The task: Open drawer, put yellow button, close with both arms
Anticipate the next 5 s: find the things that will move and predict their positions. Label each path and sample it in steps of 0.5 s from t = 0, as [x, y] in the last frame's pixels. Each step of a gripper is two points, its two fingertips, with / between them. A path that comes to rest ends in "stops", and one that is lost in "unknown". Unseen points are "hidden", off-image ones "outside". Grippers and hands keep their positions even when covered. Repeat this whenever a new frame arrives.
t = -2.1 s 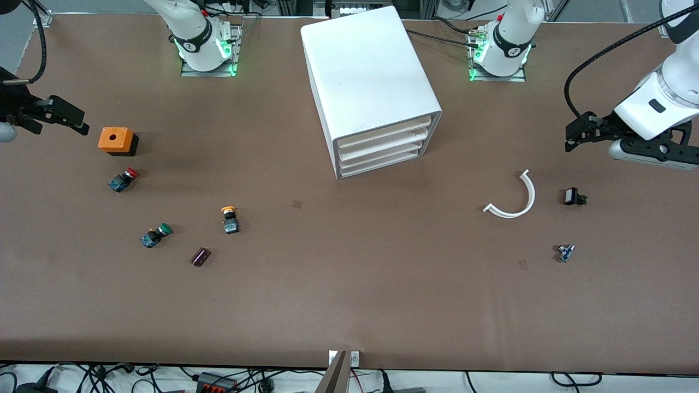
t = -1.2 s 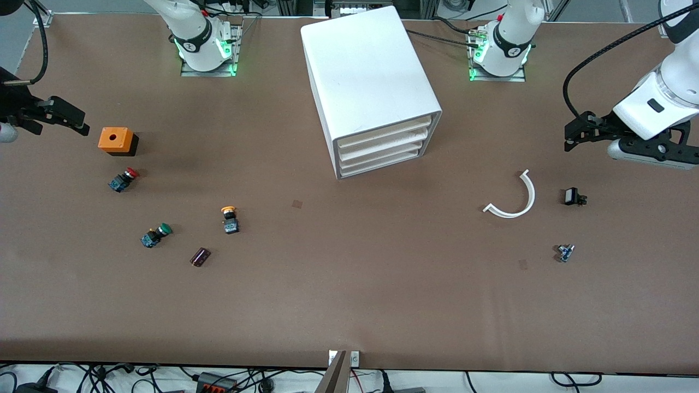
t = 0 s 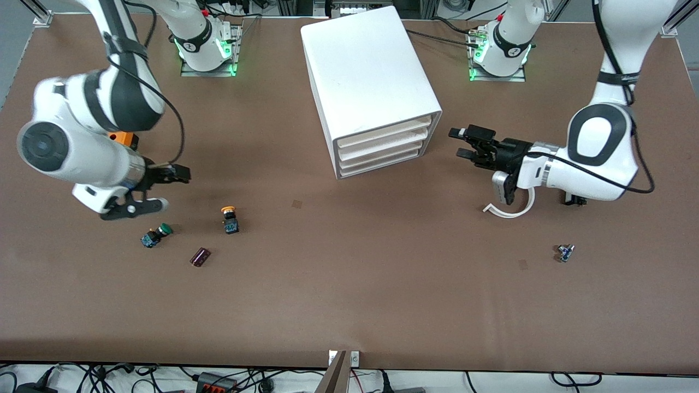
yellow push button: [230, 219] [230, 219] [230, 219] [230, 219] [230, 219] [229, 220] [225, 223] [272, 204] [319, 185] [361, 169] [380, 163]
white drawer: [384, 130] [384, 130] [385, 131] [385, 133] [388, 140] [392, 151] stops
robot's left gripper: [450, 132]/[457, 151] [423, 133]/[423, 149] [407, 120]/[407, 132] [406, 123]/[406, 125] [410, 138]/[410, 140] [420, 162]/[420, 163] [431, 171]/[432, 181] [470, 177]/[488, 187] [529, 183]/[564, 189] [575, 182]/[617, 186] [567, 184]/[608, 188]
robot's right gripper: [148, 185]/[183, 180] [188, 207]/[220, 200] [207, 217]/[236, 210] [212, 223]/[240, 216] [217, 224]/[240, 218] [222, 225]/[235, 221] [209, 231]/[224, 227] [234, 218]/[251, 211] [286, 195]/[303, 187] [356, 172]/[373, 165] [373, 166]/[389, 161]

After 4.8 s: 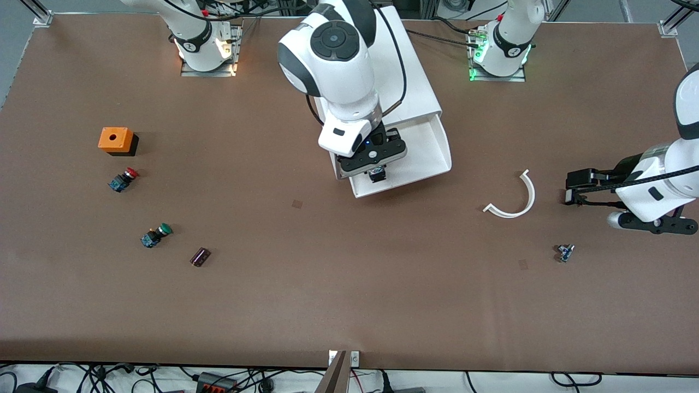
yellow push button: [375, 166] [390, 157] [390, 159] [391, 162] [391, 163] [391, 163] [391, 163] [391, 163] [391, 163] hidden hidden
white drawer: [394, 156] [394, 156] [394, 156] [394, 156] [394, 156] [394, 156] [394, 156] [394, 156] [393, 153] [390, 145] [387, 137]
robot's left gripper: [568, 184]/[609, 188] [568, 181]/[609, 185] [566, 181]/[607, 185] [566, 181]/[607, 185] [566, 181]/[607, 185] [531, 188]/[571, 187] [440, 202]/[476, 197] [405, 207]/[439, 202] [396, 198]/[428, 193] [386, 181]/[417, 175] [381, 157]/[412, 152]
robot's right gripper: [366, 171]/[382, 165] [380, 162]/[395, 157] [380, 164]/[395, 159] [382, 165]/[397, 160] [372, 169]/[406, 160] [312, 181]/[352, 179] [191, 206]/[231, 208] [106, 208]/[146, 211] [40, 189]/[83, 192] [13, 170]/[59, 172] [29, 156]/[74, 157]

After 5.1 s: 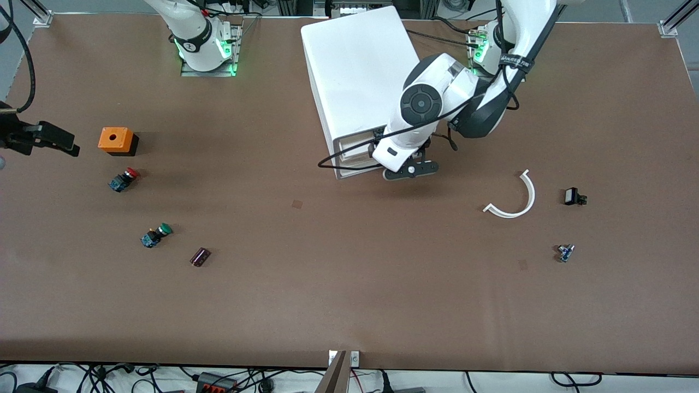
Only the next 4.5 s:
robot's left gripper: [379, 154]/[410, 149] [376, 147]/[407, 142] [375, 145]/[406, 140] [404, 168]/[438, 164] [490, 187]/[529, 188] [562, 179]/[606, 187] [570, 152]/[614, 159] [568, 147]/[611, 154] stops

